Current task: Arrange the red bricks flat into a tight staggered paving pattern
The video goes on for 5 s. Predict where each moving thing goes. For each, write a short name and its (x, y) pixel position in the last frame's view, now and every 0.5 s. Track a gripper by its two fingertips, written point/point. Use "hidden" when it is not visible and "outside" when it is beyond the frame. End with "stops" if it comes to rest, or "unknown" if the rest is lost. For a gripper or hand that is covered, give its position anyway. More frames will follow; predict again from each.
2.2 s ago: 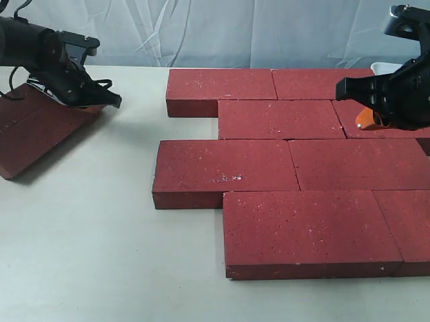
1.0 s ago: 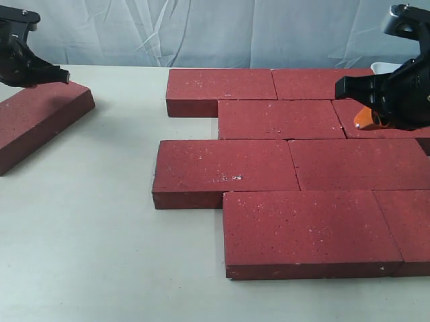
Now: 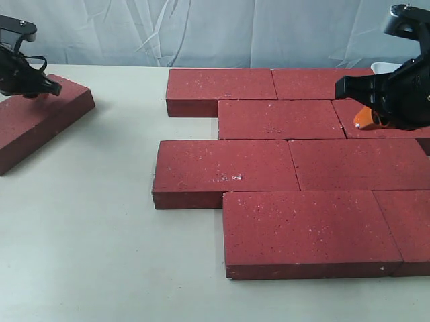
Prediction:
red brick: (27, 121) (32, 124) (51, 139) (72, 134) (88, 123) (105, 121) (120, 119) stops
robot's left gripper: (26, 89)/(48, 95) (31, 99)/(51, 108) (73, 124)/(81, 136) (86, 117)/(85, 136) (110, 106)/(105, 126) (128, 115)/(120, 135) (141, 103)/(137, 124) (134, 99)/(132, 120) (109, 70)/(112, 92) (74, 78)/(83, 94) (82, 95)/(82, 96)

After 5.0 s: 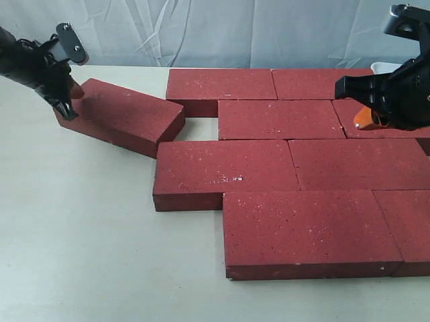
red brick: (119, 117) (108, 119) (108, 126) (104, 129) (103, 129) (102, 128) (101, 127) (102, 127) (108, 127) (122, 127) (147, 127)
robot's left gripper: (82, 95)/(82, 96) (63, 113)/(63, 114) (66, 126)/(66, 126) (74, 104)/(74, 104) (128, 144)/(127, 144) (149, 144)/(149, 145) (135, 107)/(135, 107) (28, 88)/(29, 88) (42, 121)/(42, 121) (66, 117)/(66, 117) (91, 116)/(92, 116)

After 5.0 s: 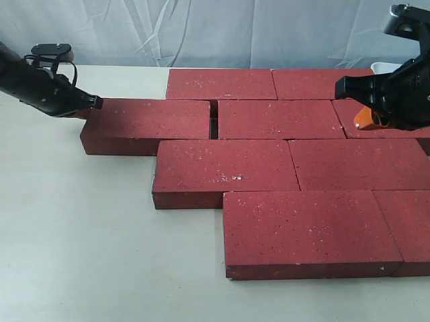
robot's left gripper: (91, 116)/(92, 116) (102, 116)/(102, 116) (76, 104)/(76, 104) (8, 95)/(9, 95) outside outside outside outside outside outside outside

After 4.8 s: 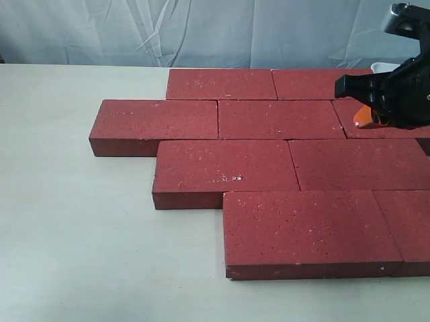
robot's right gripper: (358, 123)/(359, 123) (358, 122)/(358, 122) (358, 122)/(358, 122) (358, 122)/(358, 122) (363, 116)/(363, 116) outside outside outside outside outside outside

